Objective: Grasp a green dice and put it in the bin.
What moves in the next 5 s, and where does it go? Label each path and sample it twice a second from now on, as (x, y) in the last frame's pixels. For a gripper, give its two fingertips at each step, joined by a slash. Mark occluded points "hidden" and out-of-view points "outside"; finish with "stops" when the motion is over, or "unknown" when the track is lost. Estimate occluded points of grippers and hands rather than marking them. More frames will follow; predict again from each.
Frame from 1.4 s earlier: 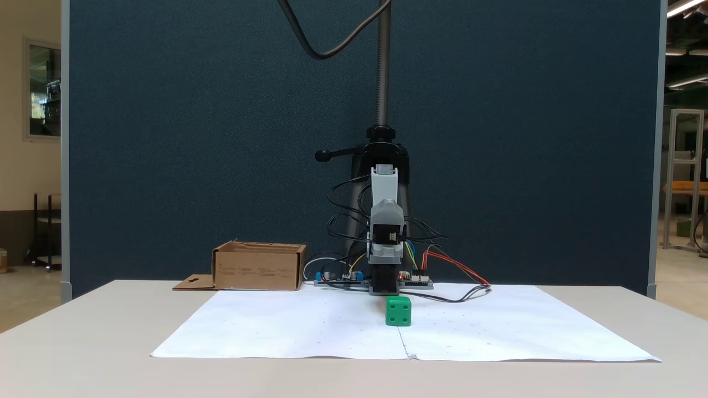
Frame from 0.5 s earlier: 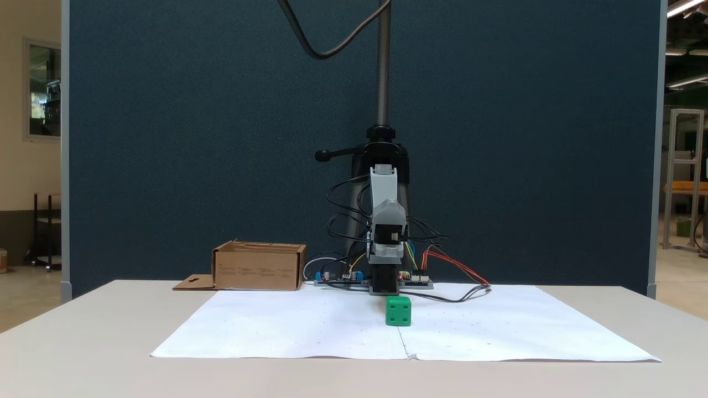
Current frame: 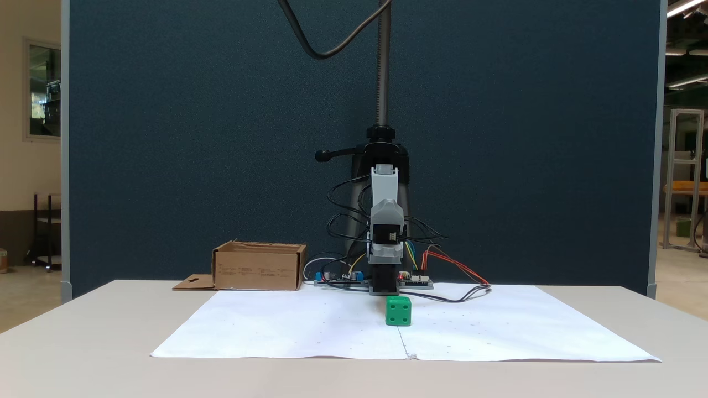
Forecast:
grey robot gripper: (386, 206)/(386, 250) (384, 196)/(384, 238) (382, 186)/(382, 227) (381, 179)/(381, 218) (381, 205)/(381, 224) (381, 225)/(383, 235) (384, 242)/(386, 251) (387, 255)/(388, 264) (389, 259)/(390, 268) (392, 279)/(392, 281) (392, 296)/(393, 295)

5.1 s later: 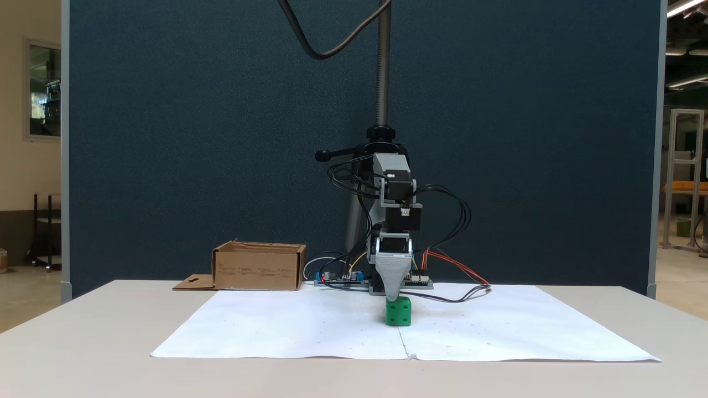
green dice: (398, 311) (398, 311) (398, 311) (398, 311) (397, 309) (394, 263) (315, 223) hidden hidden hidden hidden
grey robot gripper: (392, 300)/(393, 297) (393, 308)/(394, 304) (394, 317)/(396, 311) (395, 323)/(396, 315) (394, 324)/(395, 315) (389, 279)/(391, 274) (296, 232)/(320, 235) (265, 229)/(296, 233) (249, 238)/(283, 240) (235, 235)/(271, 241) (232, 189)/(265, 211)

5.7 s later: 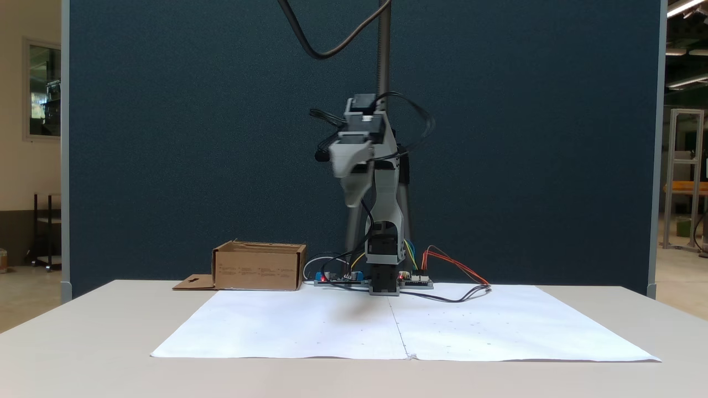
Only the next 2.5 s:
grey robot gripper: (338, 176)/(352, 206) (392, 234)/(390, 254) (384, 241)/(381, 272) (384, 207)/(383, 251) (385, 231)/(384, 279) (385, 223)/(385, 268)

